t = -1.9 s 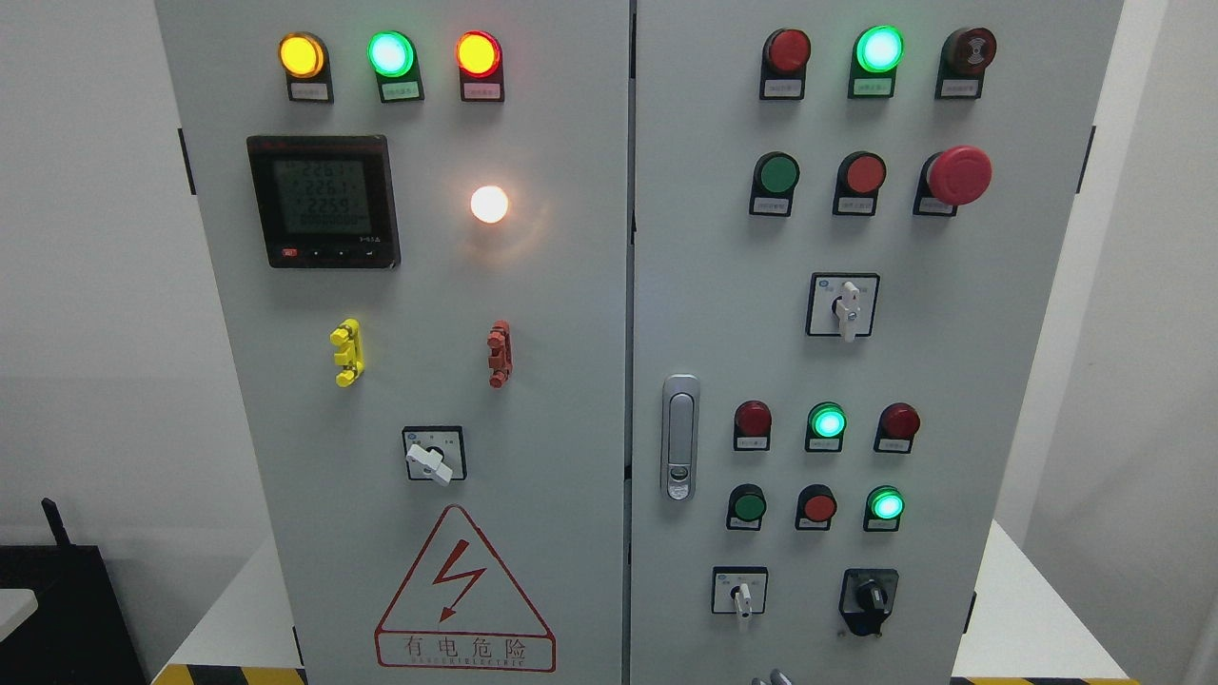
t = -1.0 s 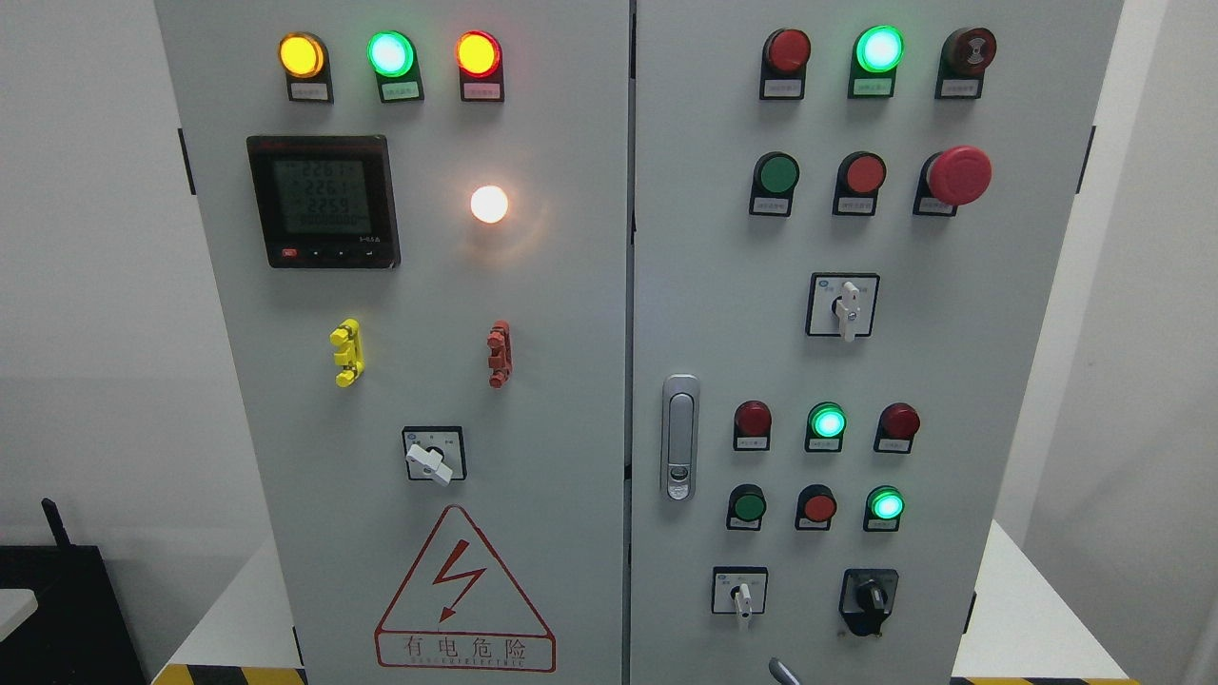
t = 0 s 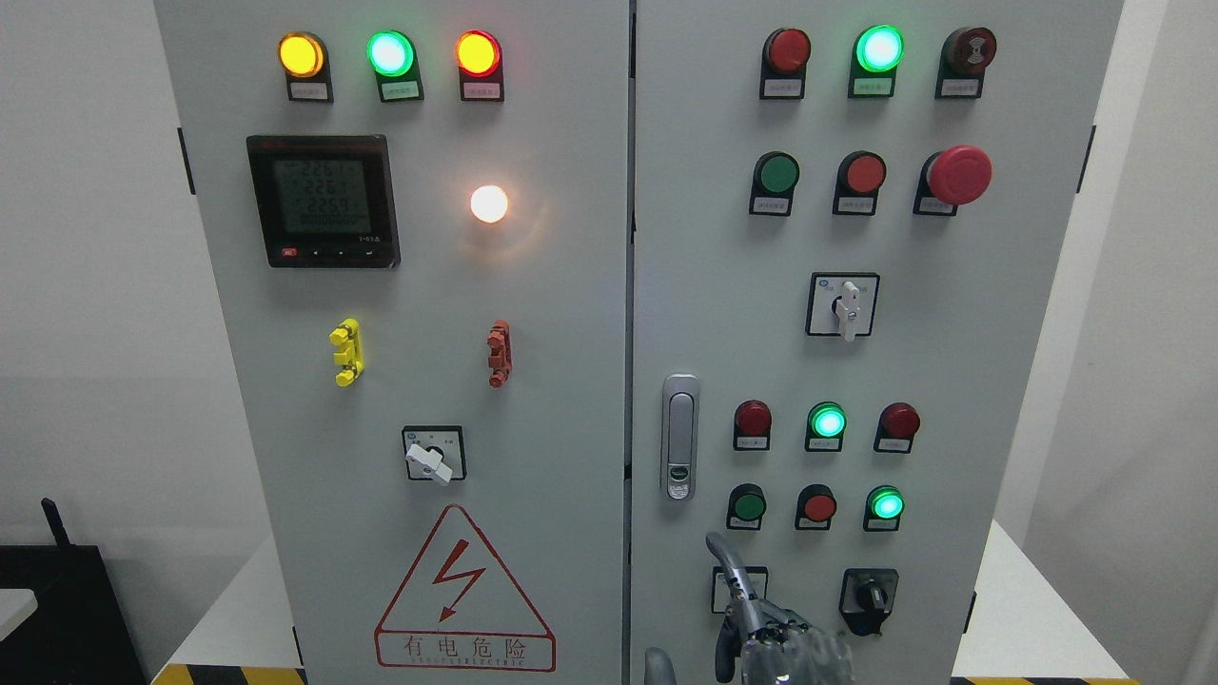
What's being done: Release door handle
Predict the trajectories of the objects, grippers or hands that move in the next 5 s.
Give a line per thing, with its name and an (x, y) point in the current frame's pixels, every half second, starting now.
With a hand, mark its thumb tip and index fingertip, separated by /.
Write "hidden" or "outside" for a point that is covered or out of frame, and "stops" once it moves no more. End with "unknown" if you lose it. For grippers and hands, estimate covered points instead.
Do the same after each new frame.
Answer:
grey five-fingered robot hand: (657, 653)/(714, 538) (646, 621)/(694, 511) (638, 595)/(678, 489) (642, 593)/(680, 487) stops

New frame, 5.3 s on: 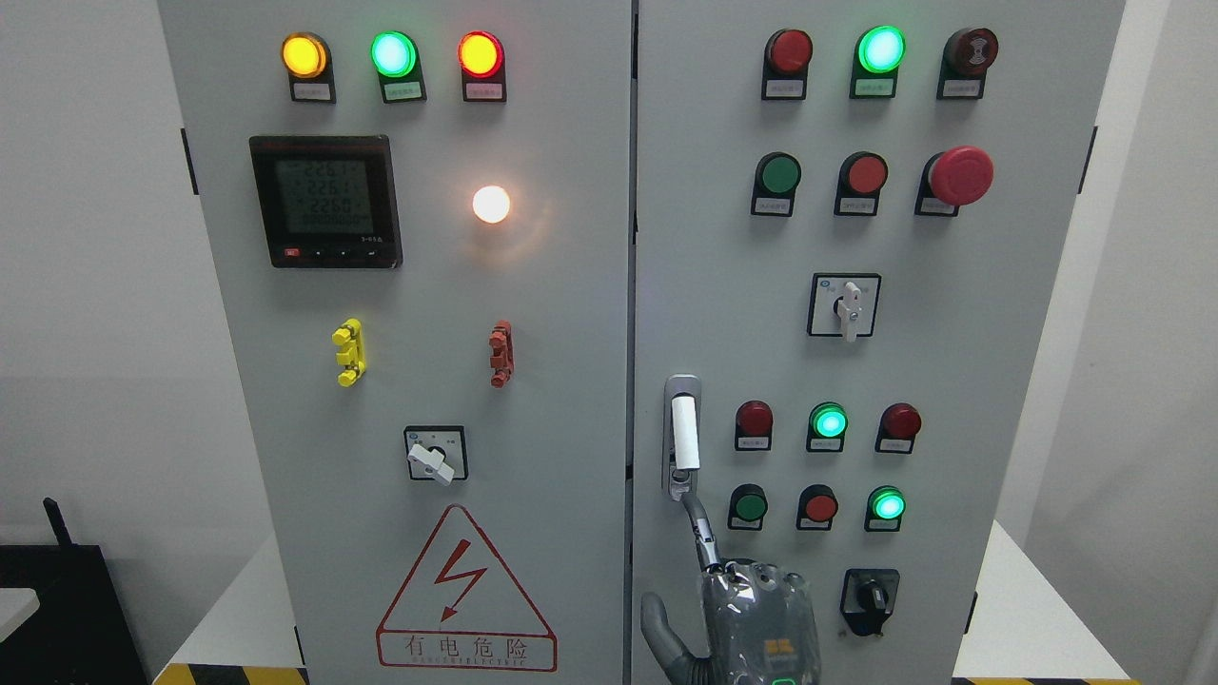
grey five-fingered robot hand: (651, 597)/(687, 493) (651, 593)/(688, 491) (651, 590)/(689, 490) (657, 588)/(691, 514) (661, 583)/(693, 542) (649, 555)/(690, 521) (652, 541)/(698, 539) (663, 512)/(713, 533) (667, 478)/(722, 512) (665, 468)/(721, 505) (667, 465)/(722, 504)

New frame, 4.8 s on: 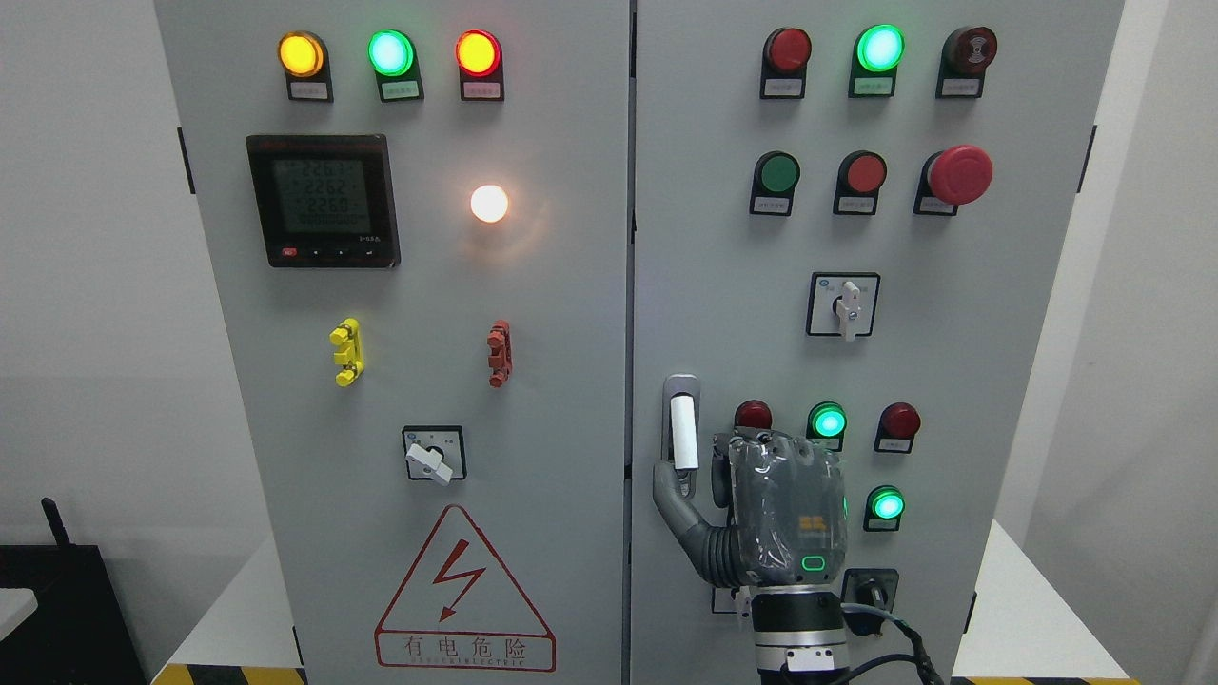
silver door handle lever: (683, 432) (689, 430) (691, 430) (695, 430) (697, 428) (699, 426) (702, 423) (705, 419) stops
grey five-fingered robot hand: (664, 466)/(719, 502) (672, 462)/(725, 506) (679, 464)/(733, 512) (691, 466)/(738, 514) (698, 462)/(745, 508) (705, 457)/(752, 502) (713, 452)/(759, 496) (720, 445)/(768, 488) (727, 441)/(775, 479) (731, 434)/(778, 469) (729, 442)/(775, 482)

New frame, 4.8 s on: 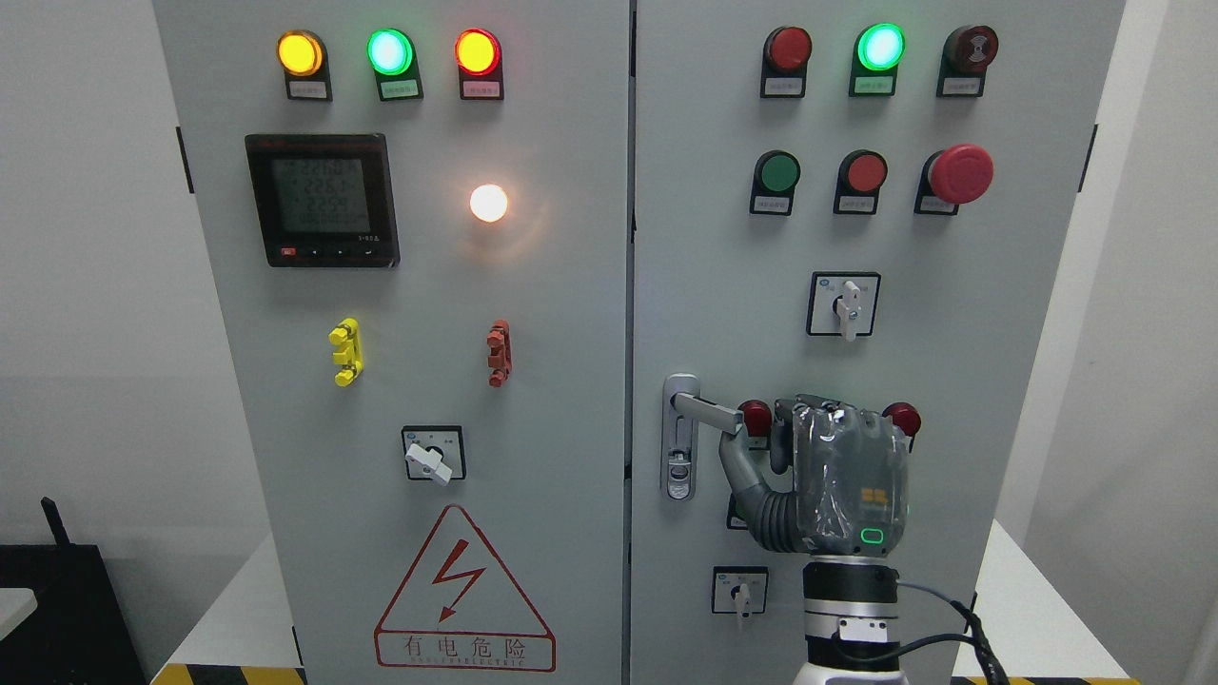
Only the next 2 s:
grey five-fingered robot hand: (731, 434)/(778, 468) (725, 455)/(771, 502) (723, 533)/(763, 567) (735, 568)/(783, 536) (744, 596)/(799, 512)

